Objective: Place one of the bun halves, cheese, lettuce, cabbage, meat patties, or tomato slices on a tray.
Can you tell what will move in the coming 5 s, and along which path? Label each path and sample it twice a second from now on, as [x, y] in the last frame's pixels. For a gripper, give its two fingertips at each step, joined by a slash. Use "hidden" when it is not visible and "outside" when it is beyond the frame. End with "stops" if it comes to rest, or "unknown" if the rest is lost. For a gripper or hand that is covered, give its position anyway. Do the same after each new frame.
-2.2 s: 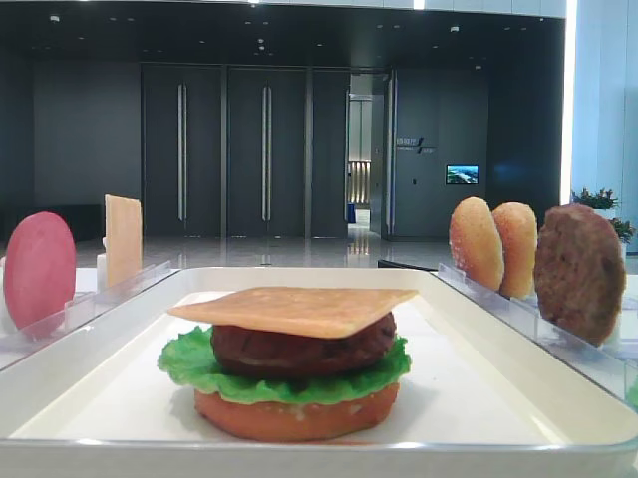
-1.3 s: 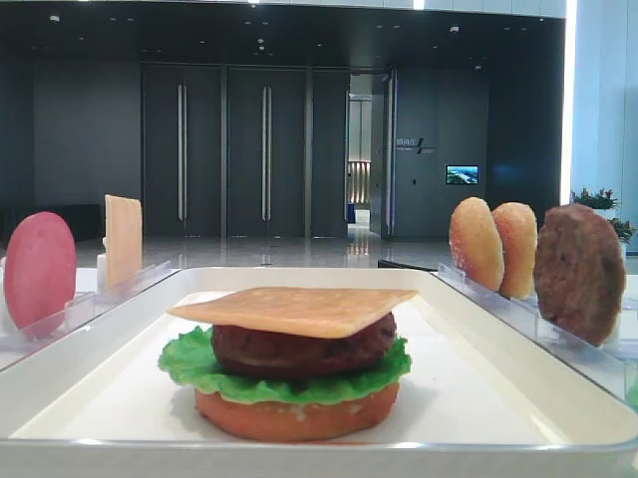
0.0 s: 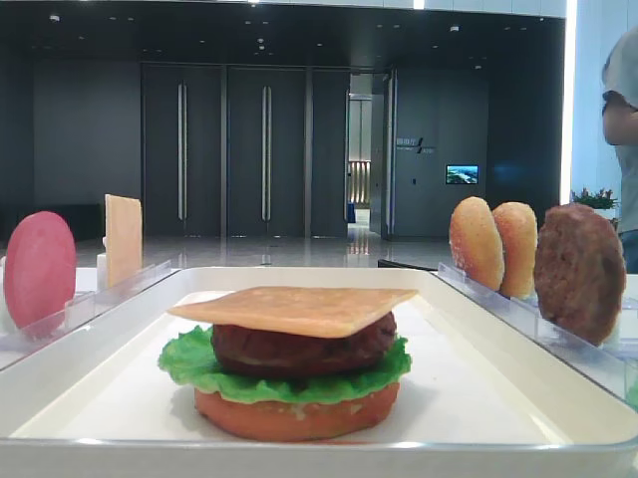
black robot gripper: outside outside outside [630, 79]/[636, 81] [625, 98]/[636, 103] [627, 97]/[636, 104] [577, 95]/[631, 103] [517, 89]/[588, 99] [468, 91]/[537, 103] [440, 108]/[506, 121] [431, 120]/[495, 132]

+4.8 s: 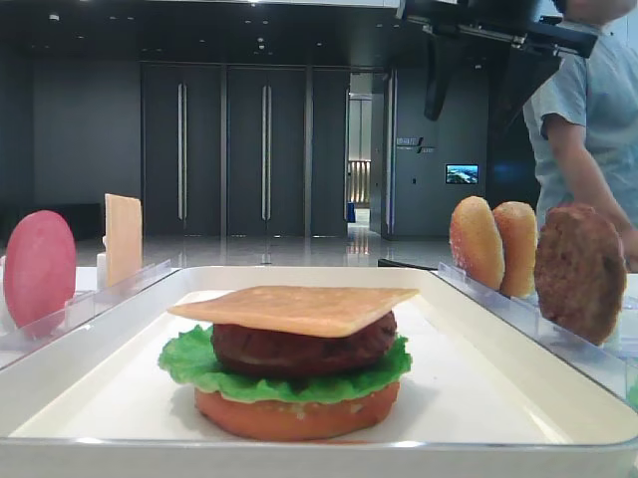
black robot gripper: [431, 118]/[495, 131] [431, 122]/[494, 133] [430, 134]/[494, 143] [432, 156]/[496, 165] [431, 165]/[495, 173] [430, 180]/[493, 187] [436, 194]/[499, 199] [438, 197]/[500, 202] [434, 196]/[497, 201] stops

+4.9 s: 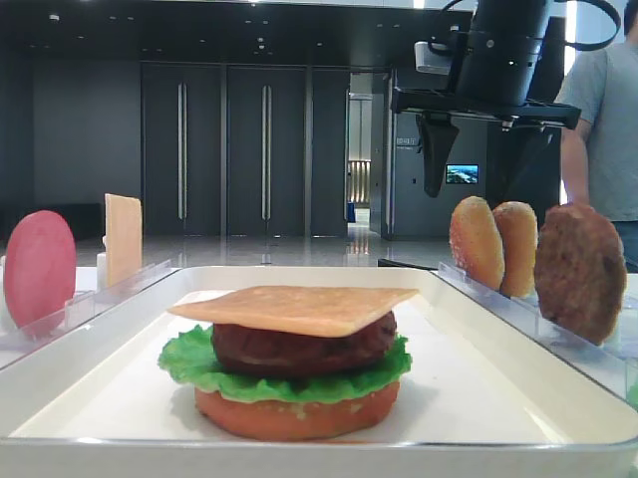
sesame top bun half: [477, 245] [477, 245] [477, 245] [472, 243] [472, 243] [471, 240] [465, 228] [448, 215] [412, 182] [375, 145] [342, 97]
black robot gripper: [432, 195]/[495, 201] [430, 196]/[493, 203] [427, 217]/[492, 224] [442, 218]/[482, 222] [447, 218]/[481, 222] [449, 215]/[476, 214] [445, 198]/[470, 198] [431, 181]/[456, 182] [401, 142]/[425, 145] [368, 98]/[393, 105] [341, 41]/[369, 52]

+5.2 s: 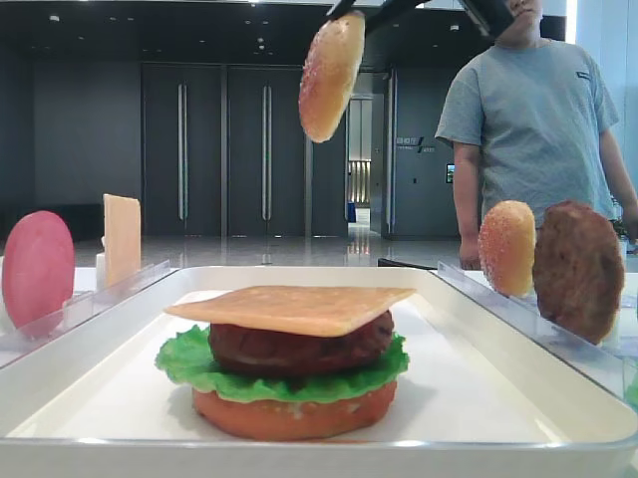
sesame top bun half: [331, 77] [308, 26] [266, 20] [217, 64] [232, 104] [250, 149] [268, 195] [273, 198] [273, 198] [276, 202] [266, 218]
black robot gripper: [332, 16]/[361, 29] [318, 0]/[350, 0] [284, 0]/[321, 0] [233, 0]/[277, 14] [249, 7]/[290, 57] [269, 57]/[308, 101] [288, 107]/[326, 145] [292, 110]/[330, 148] [292, 110]/[330, 148] [294, 114]/[332, 153] [288, 130]/[325, 168]

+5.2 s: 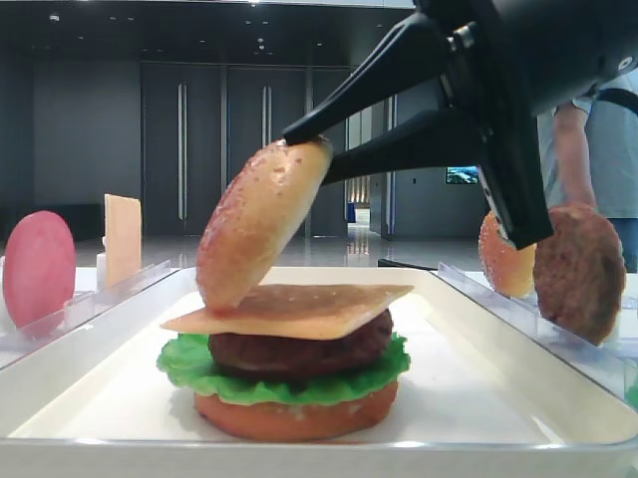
sesame top bun half: [262, 224] [262, 224] [262, 224] [263, 228] [271, 237] [291, 255] [295, 268] [297, 275] stops
black robot gripper: [285, 136]/[322, 174] [285, 136]/[322, 174] [284, 136]/[321, 180] [283, 136]/[323, 196] [284, 141]/[334, 223] [288, 156]/[364, 268] [315, 163]/[397, 263] [346, 145]/[431, 232] [390, 112]/[479, 187] [462, 76]/[552, 129] [557, 51]/[628, 73]

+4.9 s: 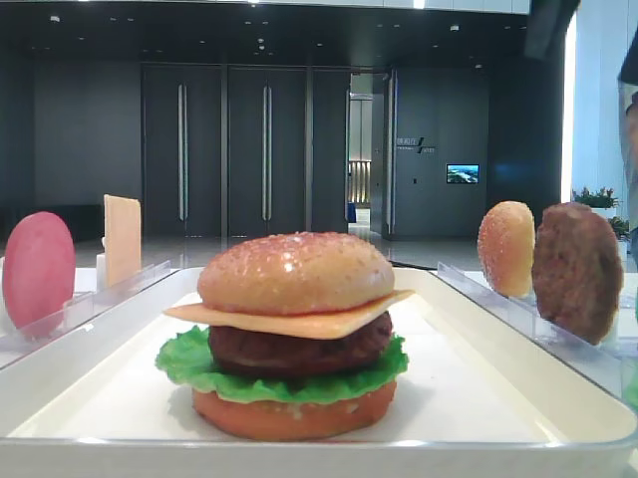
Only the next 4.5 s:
black robot gripper: [533, 54]/[624, 78] [628, 44]/[636, 60] outside outside outside outside outside outside outside outside

